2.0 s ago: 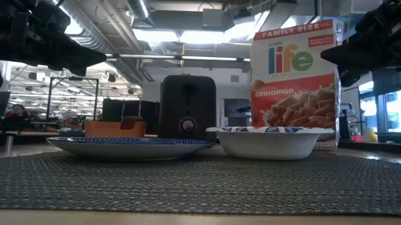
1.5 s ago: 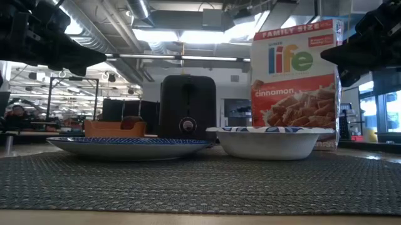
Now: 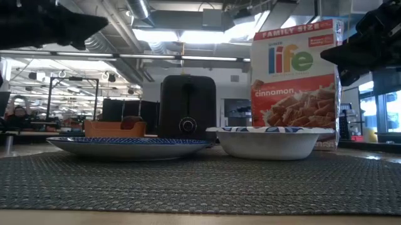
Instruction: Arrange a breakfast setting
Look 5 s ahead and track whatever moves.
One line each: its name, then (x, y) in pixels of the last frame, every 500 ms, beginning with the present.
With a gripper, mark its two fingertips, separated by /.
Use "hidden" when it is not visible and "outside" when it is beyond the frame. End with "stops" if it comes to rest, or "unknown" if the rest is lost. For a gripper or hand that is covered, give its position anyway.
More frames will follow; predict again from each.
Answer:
robot's left gripper: (112, 28)/(112, 28) (133, 27)/(133, 27) (165, 40)/(165, 40) (200, 44)/(203, 43) (234, 55)/(239, 50) (243, 65)/(249, 61) (240, 69)/(248, 64) (239, 74)/(250, 70) (250, 88)/(259, 82) (265, 96)/(273, 90) (271, 96)/(274, 95)
robot's right gripper: (322, 56)/(322, 56) (320, 54)/(320, 54) (315, 59)/(315, 59) (314, 60)/(314, 60) stops

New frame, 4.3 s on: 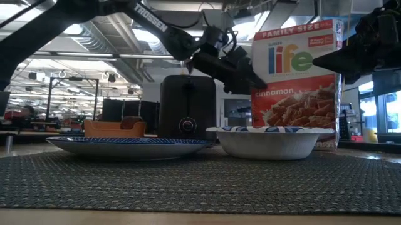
Life cinnamon cereal box: (296, 87) (299, 88) (301, 87) (299, 80) (293, 66) (284, 46) (276, 26) (278, 15) (280, 11) (283, 11) (284, 12)
robot's left gripper: (260, 93)/(268, 87) (268, 99)/(274, 95) (275, 95)/(275, 95) (269, 80)/(269, 80) (263, 64)/(263, 64) (254, 40)/(254, 40) (241, 21)/(241, 21) (248, 9)/(248, 9) (252, 3)/(252, 3) (253, 1)/(253, 1) outside
robot's right gripper: (314, 63)/(314, 63) (314, 63)/(314, 63) (314, 63)/(314, 63) (315, 60)/(314, 63) (318, 55)/(312, 66) (317, 56)/(313, 67) (312, 54)/(316, 60) (317, 30)/(315, 39) (315, 27)/(314, 36) (315, 23)/(314, 35) (314, 22)/(312, 31)

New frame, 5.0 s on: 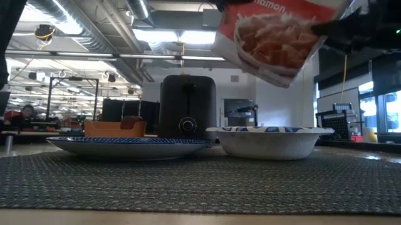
Life cinnamon cereal box: (284, 12) (284, 7) (281, 10) (278, 15) (278, 16) (277, 9) (269, 3) (261, 0) (253, 0) (241, 0) (228, 0)
robot's left gripper: outside outside (253, 3)/(253, 2) (227, 20)/(230, 15) (210, 39)/(210, 30) (191, 25)/(191, 17) (189, 30)/(187, 20) (182, 43)/(179, 31) (180, 41)/(181, 31) (184, 36)/(185, 19) (191, 22)/(187, 5)
robot's right gripper: (314, 22)/(312, 31) (303, 27)/(301, 33) (298, 33)/(298, 34) (298, 34)/(298, 35) (298, 33)/(298, 34) (300, 29)/(299, 30) (297, 9)/(297, 10) outside outside outside outside

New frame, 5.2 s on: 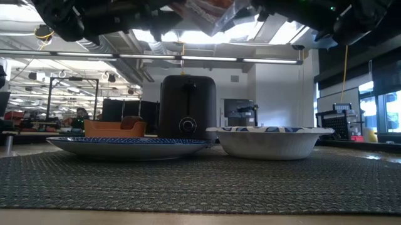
Life cinnamon cereal box: (224, 0) (219, 0) (219, 0) (212, 0) (207, 0) (207, 0) (198, 0) (183, 0) (180, 3) (181, 13) (178, 29)
robot's left gripper: (189, 15)/outside (188, 6)/outside (188, 9)/outside (177, 7)/outside (175, 8)/outside (176, 11)/outside (171, 14)/(168, 2) (148, 8)/outside (136, 18)/(129, 7) (120, 45)/(112, 35) (112, 44)/(104, 33)
robot's right gripper: outside outside outside outside/(234, 8) (238, 6)/(238, 9) outside (242, 6)/(242, 6) (272, 16)/(272, 16) (277, 20)/(277, 20) (284, 15)/(284, 15) (284, 14)/(284, 14)

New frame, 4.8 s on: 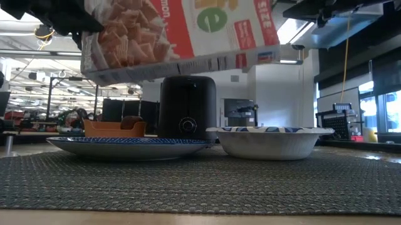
Life cinnamon cereal box: (180, 25) (176, 34) (177, 37) (184, 42) (186, 46) (188, 46) (188, 50) (186, 52) stops
robot's left gripper: (114, 49)/(107, 38) (117, 36)/(110, 25) (118, 30)/(112, 18) (124, 29)/(119, 18) (126, 29)/(121, 18) (129, 29)/(125, 19) (128, 32)/(125, 22) stops

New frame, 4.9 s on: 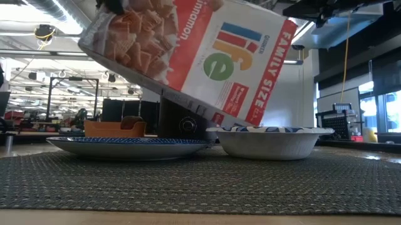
Life cinnamon cereal box: (187, 54) (184, 54) (188, 52) (188, 52) (184, 52) (186, 43) (181, 44) (180, 50) (182, 47) (184, 50) (177, 43)
robot's left gripper: (128, 33)/(124, 23) (127, 33)/(123, 23) (130, 32)/(127, 22) (128, 32)/(125, 21) (125, 33)/(121, 22) (126, 25)/(122, 13) stops

